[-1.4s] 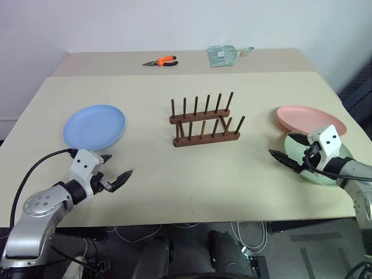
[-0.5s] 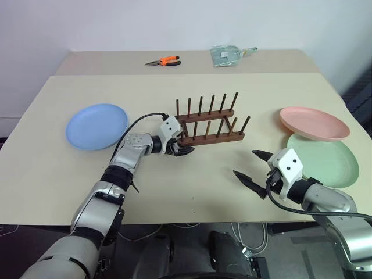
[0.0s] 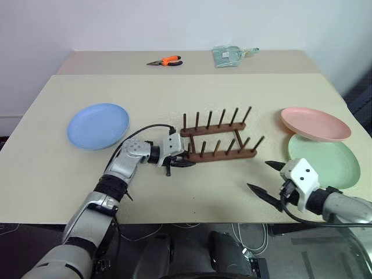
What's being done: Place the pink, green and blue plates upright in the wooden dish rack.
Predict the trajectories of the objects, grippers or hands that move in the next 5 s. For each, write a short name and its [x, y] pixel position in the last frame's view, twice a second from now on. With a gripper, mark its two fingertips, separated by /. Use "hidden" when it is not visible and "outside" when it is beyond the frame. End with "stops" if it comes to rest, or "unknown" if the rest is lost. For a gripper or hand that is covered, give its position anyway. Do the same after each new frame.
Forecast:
wooden dish rack: [220, 138] [218, 132] [217, 126] [216, 122] stops
pink plate: [313, 123] [313, 123] [313, 123] [313, 120] [314, 114] [314, 90] [290, 95] [265, 100] [251, 103] stops
left gripper: [191, 152]/[196, 163] [191, 147]/[197, 158] [191, 143]/[198, 153] [192, 142]/[200, 151] [199, 149]/[206, 159] [202, 151]/[208, 161] [200, 152]/[206, 163] [199, 154]/[204, 164] [200, 155]/[205, 166] stops
right gripper: [246, 183]/[264, 162] [244, 167]/[258, 153] [242, 151]/[252, 144] [254, 139]/[262, 136] [291, 131]/[297, 132] [315, 103]/[320, 101] [313, 115]/[322, 112] [311, 128]/[324, 123] [293, 159]/[308, 151] [291, 155]/[307, 147] [283, 157]/[299, 148]

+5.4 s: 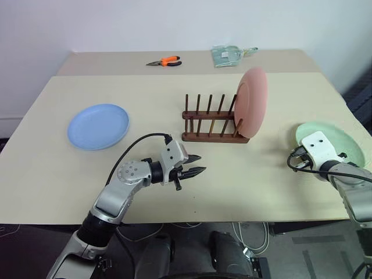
green plate: [330, 148] [264, 80] [221, 61] [221, 91] [219, 101] [221, 101] [224, 102] [220, 101] stops
blue plate: [97, 127] [97, 127] [97, 127] [97, 127] [93, 129] [93, 126] [114, 112] [148, 83] [160, 65] [170, 24] [178, 71]
left gripper: [202, 157]/[207, 167] [187, 151]/[193, 161] [177, 149]/[183, 158] [175, 149]/[182, 159] [84, 141]/[94, 146] [58, 137]/[64, 141] [91, 123]/[94, 128] [114, 87]/[115, 92] [87, 42]/[84, 47] [99, 112]/[121, 115] [154, 146]/[169, 159]
right gripper: [305, 153]/[311, 143] [260, 60]/[260, 59] [225, 33]/[222, 36] [222, 51]/[222, 56] [198, 79]/[210, 58] [173, 114]/[189, 78] [167, 129]/[180, 93] [165, 127]/[169, 103] [157, 112]/[157, 103] [154, 28]/[170, 24] [174, 52]/[176, 53]

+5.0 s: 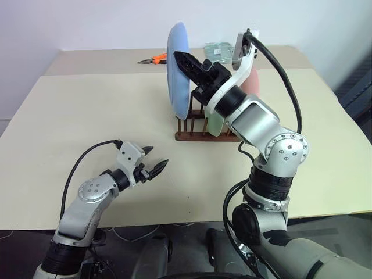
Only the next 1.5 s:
blue plate: [178, 71] [186, 80] [187, 92] [188, 101]
left gripper: [154, 146]/[169, 159] [156, 148]/[170, 161] [146, 147]/[161, 159] [133, 145]/[148, 156]
right gripper: [174, 52]/[176, 53] [182, 58]/[184, 59] [231, 81]/[244, 73] [277, 125]/[299, 109]

